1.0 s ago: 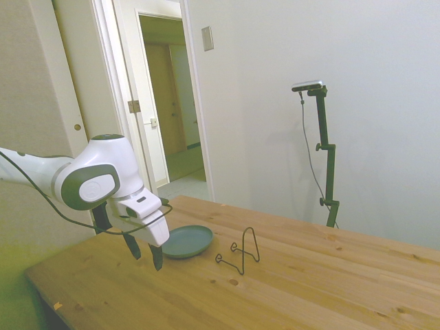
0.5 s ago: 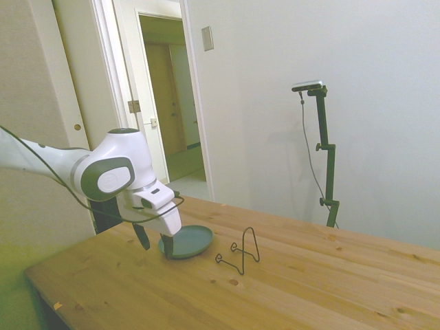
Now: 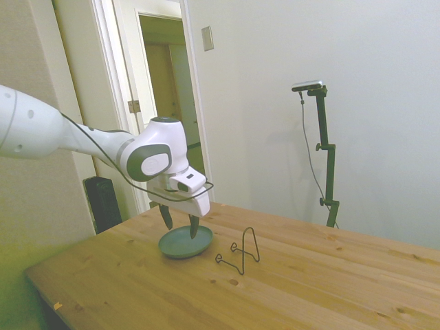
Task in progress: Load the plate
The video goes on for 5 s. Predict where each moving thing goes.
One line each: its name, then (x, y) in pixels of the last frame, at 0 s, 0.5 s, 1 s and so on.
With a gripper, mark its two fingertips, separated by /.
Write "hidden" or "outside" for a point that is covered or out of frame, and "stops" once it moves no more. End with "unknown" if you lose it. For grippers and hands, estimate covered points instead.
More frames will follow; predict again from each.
teal plate: (186, 241) (186, 241) (186, 241) (186, 241) (186, 241) (185, 241) (184, 241) (179, 239) (177, 229) (196, 219) (217, 215)
gripper: (192, 235)/(172, 227) (209, 236)/(189, 228) (214, 242)/(193, 233) (212, 246)/(191, 238) (210, 248)/(190, 240) (208, 247)/(197, 242) (206, 246)/(203, 245) (199, 238)/(199, 238) (191, 220)/(191, 220) (207, 205)/(207, 205) (223, 200)/(223, 200)

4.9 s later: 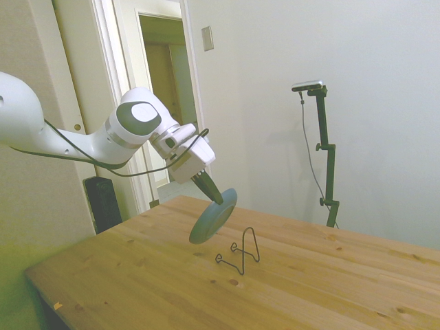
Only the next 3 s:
teal plate: (213, 216) (230, 212) (242, 216) (240, 224) (238, 230) (236, 233) (236, 234)
gripper: (219, 200)/(219, 200) (235, 192)/(235, 192) (246, 195)/(246, 195) (244, 204)/(244, 204) (243, 210)/(243, 210) (241, 210)/(241, 210) (231, 188)/(227, 192)

